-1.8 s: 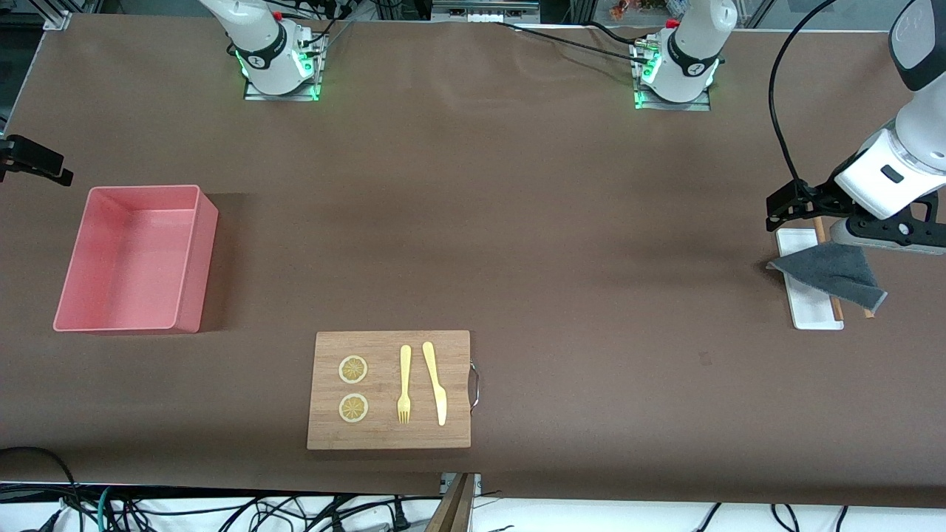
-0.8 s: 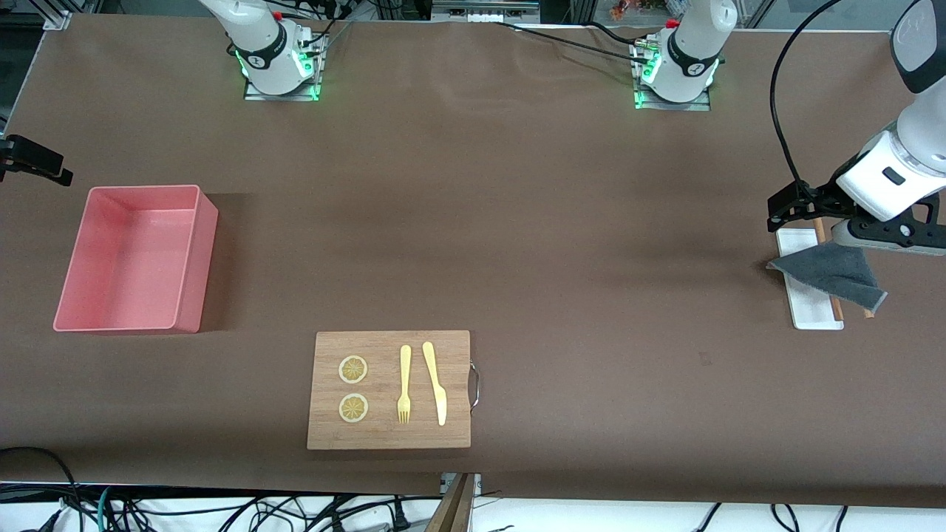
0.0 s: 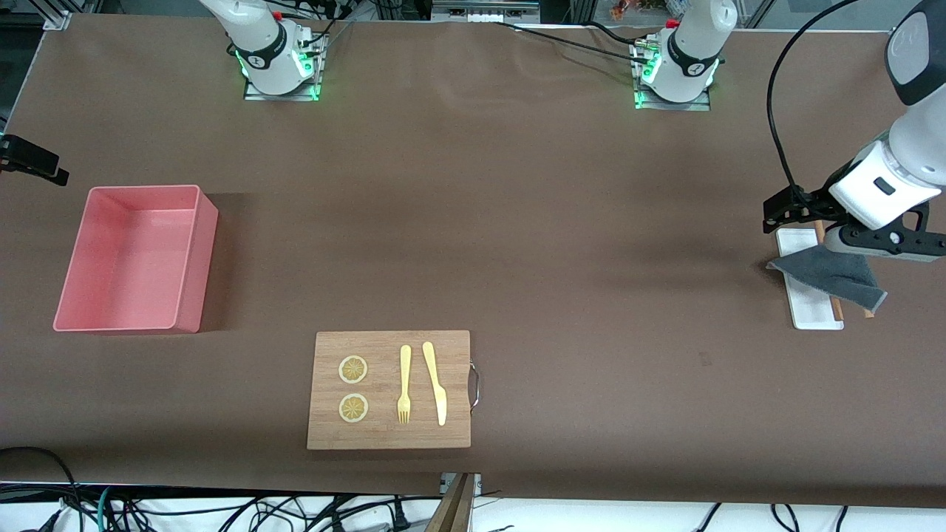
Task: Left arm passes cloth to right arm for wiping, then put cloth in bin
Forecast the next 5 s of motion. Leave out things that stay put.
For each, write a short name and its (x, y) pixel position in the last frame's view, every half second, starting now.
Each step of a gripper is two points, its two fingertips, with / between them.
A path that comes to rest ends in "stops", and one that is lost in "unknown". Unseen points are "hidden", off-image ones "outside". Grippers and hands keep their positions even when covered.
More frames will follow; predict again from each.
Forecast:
robot's left gripper: (767, 228)/(825, 234) (770, 240)/(827, 248) (835, 285)/(896, 293) (874, 305)/(930, 308) (856, 305)/(903, 303) (854, 303)/(890, 301) (855, 300)/(887, 298) (864, 298)/(876, 298) stops

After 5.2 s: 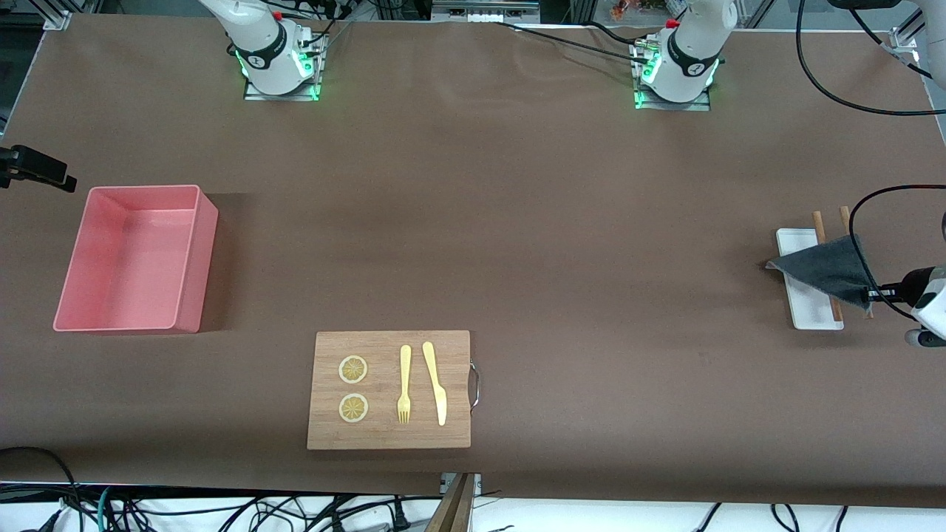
grey and pink cloth: (829, 269) (825, 265) (831, 285) (697, 267) (558, 248) (468, 232) (415, 220) (425, 232) (420, 222) stops
robot's left gripper: (867, 297)/(870, 296) (859, 288)/(859, 288) (866, 270)/(867, 270) (751, 246)/(752, 246) (574, 210)/(574, 210) (459, 187)/(459, 187) (401, 173)/(401, 174) stops
robot's right gripper: (10, 181)/(71, 186) (20, 185)/(80, 189) (34, 189)/(93, 191) (107, 205)/(157, 215) (197, 230)/(243, 249) (263, 246)/(301, 270) (336, 261)/(367, 290) (361, 257)/(388, 288) (364, 247)/(392, 279) (365, 246)/(393, 278) (338, 251)/(366, 285)

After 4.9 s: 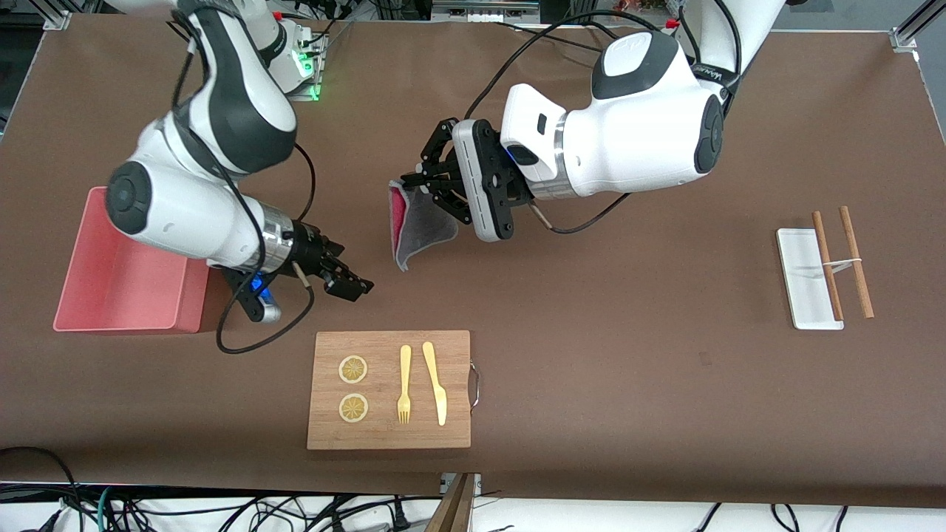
robot's right gripper: (341, 254)/(368, 288) (341, 228)/(373, 260) (355, 221)/(389, 250) (372, 213)/(408, 240) (370, 207)/(407, 233) (357, 212)/(394, 237) (350, 208)/(388, 233) (339, 204)/(378, 229) (345, 204)/(385, 227) (355, 208)/(394, 231) (378, 210)/(403, 225)

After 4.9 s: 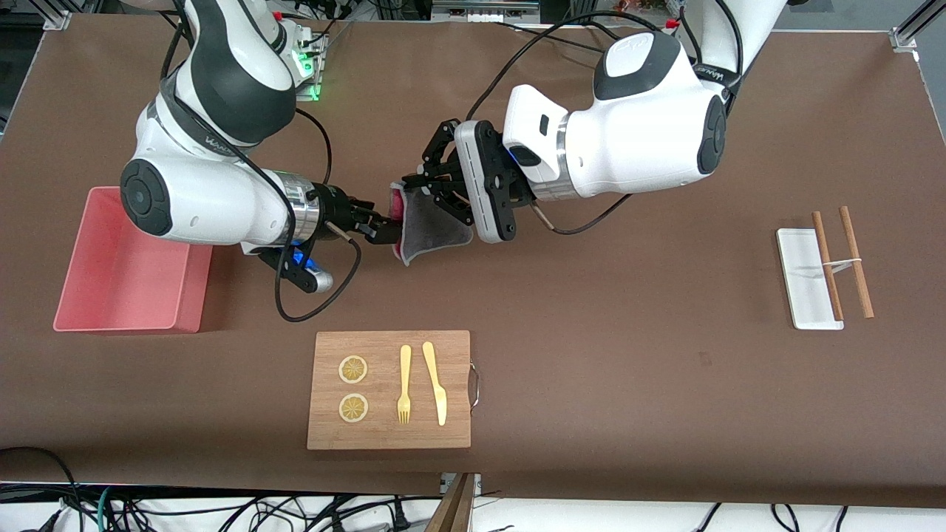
grey and pink cloth: (427, 226) (422, 228) (405, 248) (397, 258) (412, 253) (430, 253) (436, 248) (427, 247) (376, 250) (312, 253) (278, 257)
robot's left gripper: (406, 181)/(406, 182) (406, 181)/(406, 182) (406, 181)/(407, 183) (404, 158)/(418, 205) (456, 169)/(478, 233) (626, 201)/(665, 253) (784, 219)/(844, 260) (802, 228)/(871, 258) (777, 239)/(843, 255) (783, 222)/(844, 230) (772, 212)/(833, 221)
robot's right gripper: (370, 209)/(403, 228) (391, 216)/(394, 218) (379, 225)/(379, 226) (371, 229)/(372, 230) (402, 233)/(403, 233) (425, 232)/(425, 232) (426, 226)/(427, 226) (398, 232)/(399, 232) (331, 245)/(331, 245) (260, 249)/(261, 249) (221, 259)/(222, 259)

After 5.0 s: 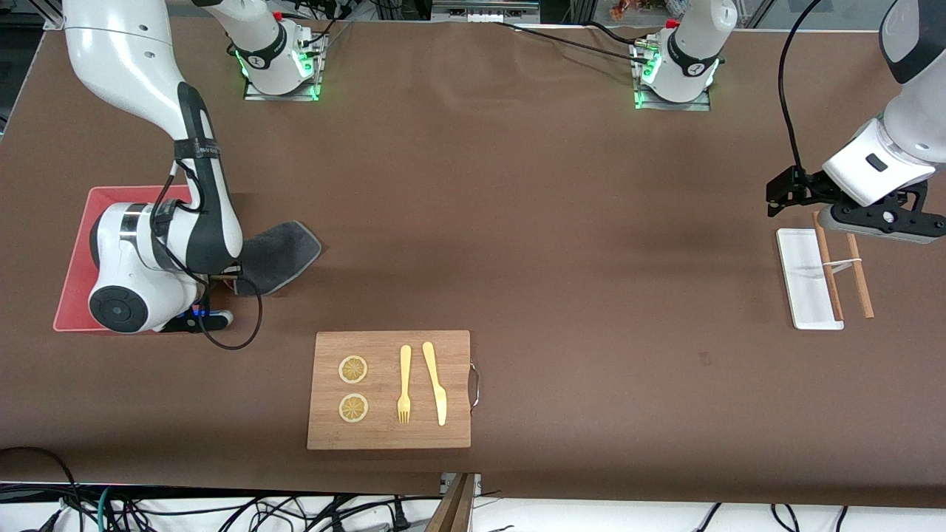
grey and pink cloth: (276, 257) (284, 260) (321, 284) (370, 293) (422, 284) (450, 261) (423, 246) (380, 250) (337, 253) (293, 255) (221, 227)
robot's left gripper: (772, 211)/(832, 221) (770, 210)/(830, 220) (750, 204)/(811, 216) (752, 196)/(812, 206) stops
robot's right gripper: (221, 260)/(222, 260) (272, 267)/(273, 267) (331, 269)/(331, 269) (379, 272)/(379, 273) (434, 265)/(435, 266) (448, 241)/(449, 241) (405, 225)/(405, 225) (343, 245)/(344, 246) (294, 252)/(295, 252) (251, 248)/(251, 248) (193, 209)/(194, 209)

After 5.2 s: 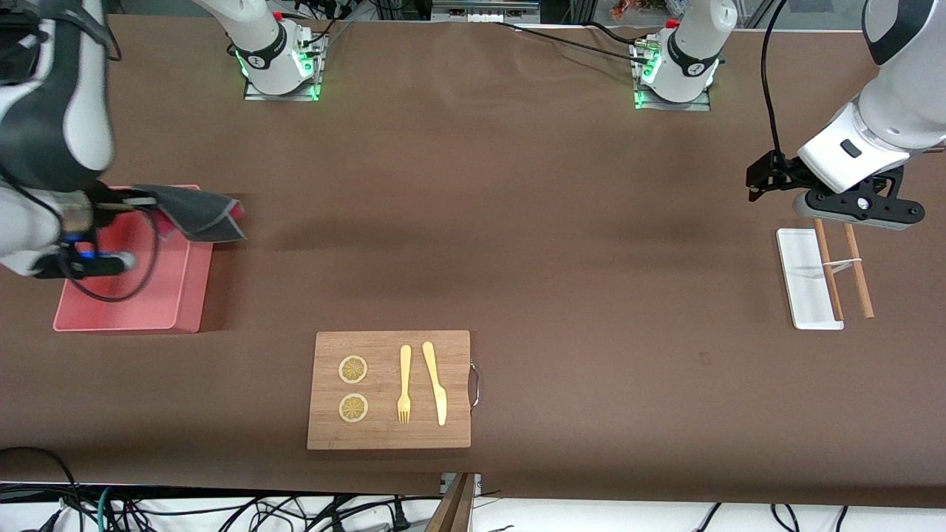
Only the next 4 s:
grey and pink cloth: (192, 213) (91, 201) (140, 230) (148, 240) (155, 245) stops
robot's right gripper: (152, 197)/(152, 197) (58, 182)/(59, 182) (98, 210)/(99, 210) (118, 234)/(118, 234) (140, 251)/(141, 251) (108, 259)/(135, 257) (46, 214)/(98, 206) (63, 188)/(120, 177) (17, 164)/(82, 157)

